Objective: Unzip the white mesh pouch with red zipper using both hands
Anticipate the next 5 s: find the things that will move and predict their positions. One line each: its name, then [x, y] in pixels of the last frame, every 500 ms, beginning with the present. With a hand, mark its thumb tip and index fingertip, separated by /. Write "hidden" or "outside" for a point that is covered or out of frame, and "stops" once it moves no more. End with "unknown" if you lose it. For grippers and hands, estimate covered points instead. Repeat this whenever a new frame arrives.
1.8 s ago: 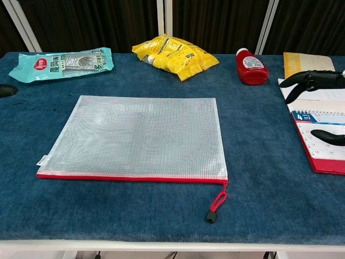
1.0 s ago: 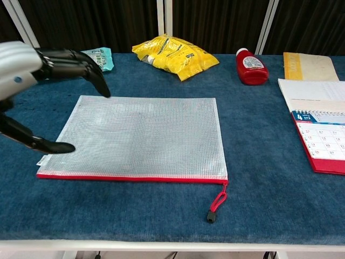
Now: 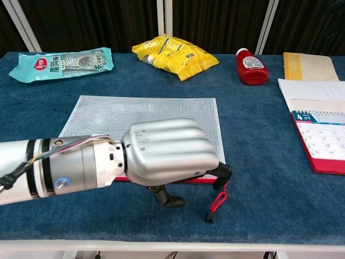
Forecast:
white mesh pouch with red zipper: [139, 140] [139, 140] [139, 140] [139, 140] [139, 140] [139, 141] [139, 141] [135, 136] [125, 130] [117, 125] [116, 124]
left robot hand: [183, 202]/[216, 187] [205, 210]/[226, 197] [199, 214]/[220, 202] [208, 217]/[222, 208] [205, 214]/[213, 207] [201, 213]/[203, 206] [201, 201]/[202, 196] [198, 128]/[196, 124] [183, 86]/[182, 80] [168, 49]/[169, 42] [156, 37]/[156, 31]
right robot hand: outside outside outside outside outside outside outside [322, 89]/[293, 64] [253, 95]/[231, 75] [192, 101]/[175, 85] [171, 99]/[154, 88]

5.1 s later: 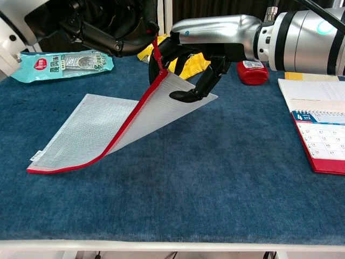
white mesh pouch with red zipper: [115, 123] [115, 121] [116, 119] [120, 110] [127, 95] [133, 82] [147, 66] [164, 60] [170, 65] [171, 100] [183, 138]
left robot hand: [153, 36]/[154, 29] [151, 30]/[151, 23] [148, 24]/[147, 15] [133, 37]/[131, 30] [122, 53]/[120, 48] [119, 64]/[116, 59] [109, 85]/[106, 80] [69, 119]/[66, 114] [46, 128]/[43, 124] [31, 126]/[39, 88] outside
right robot hand: [170, 95]/[153, 85] [163, 92]/[148, 83] [155, 90]/[146, 79] [154, 72]/[149, 62] [152, 48]/[152, 37] [153, 33]/[155, 22] [162, 17]/[164, 6] [182, 6]/[184, 0] [194, 8]/[195, 0] [196, 62]/[194, 49] [271, 163]/[223, 108]

